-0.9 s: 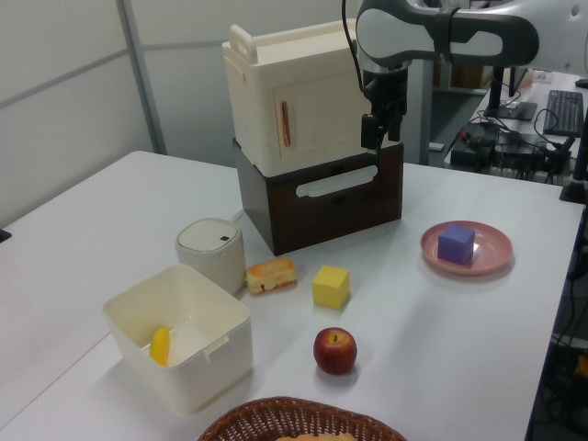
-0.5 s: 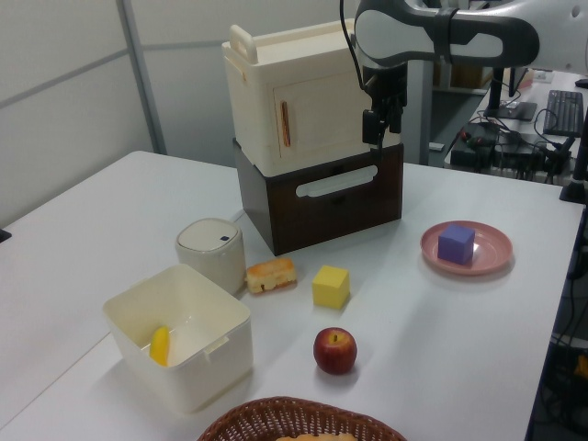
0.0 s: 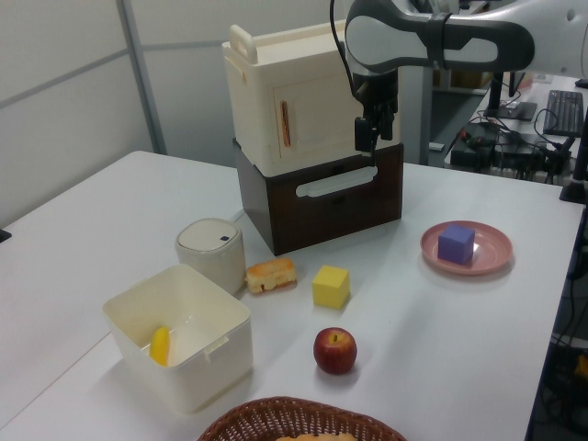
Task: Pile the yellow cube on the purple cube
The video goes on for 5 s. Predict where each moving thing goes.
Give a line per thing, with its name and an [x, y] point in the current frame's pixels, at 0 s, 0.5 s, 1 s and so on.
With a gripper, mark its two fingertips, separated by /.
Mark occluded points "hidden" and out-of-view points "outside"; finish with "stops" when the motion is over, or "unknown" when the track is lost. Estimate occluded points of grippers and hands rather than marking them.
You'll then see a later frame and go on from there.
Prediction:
yellow cube: [331, 287] [331, 287] [331, 287] [331, 287] [331, 287] [331, 288] [329, 264] [359, 190] [421, 193] [458, 204] [459, 218]
gripper: [387, 141]/[371, 165] [386, 150]/[371, 174] [364, 188]/[351, 214] [354, 236]/[338, 261] [342, 259]/[322, 285] [339, 272]/[322, 295] [334, 252]/[322, 266] [370, 177]/[356, 190] [437, 171]/[427, 182] [471, 193]/[461, 205] [465, 209]/[456, 221]

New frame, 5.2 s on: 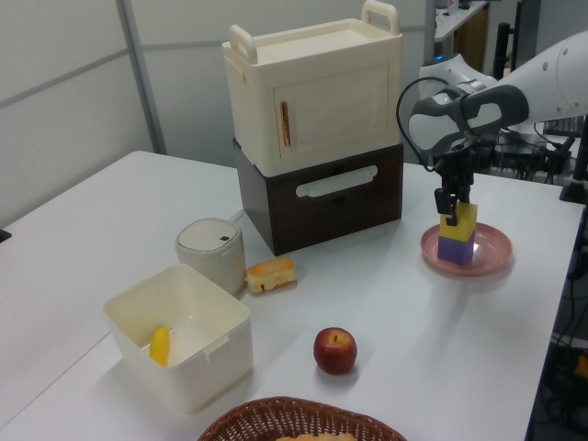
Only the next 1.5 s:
gripper: [466, 208]/[454, 225] [451, 172]/[436, 193] [394, 160]/[375, 181] [356, 162]/[339, 185]

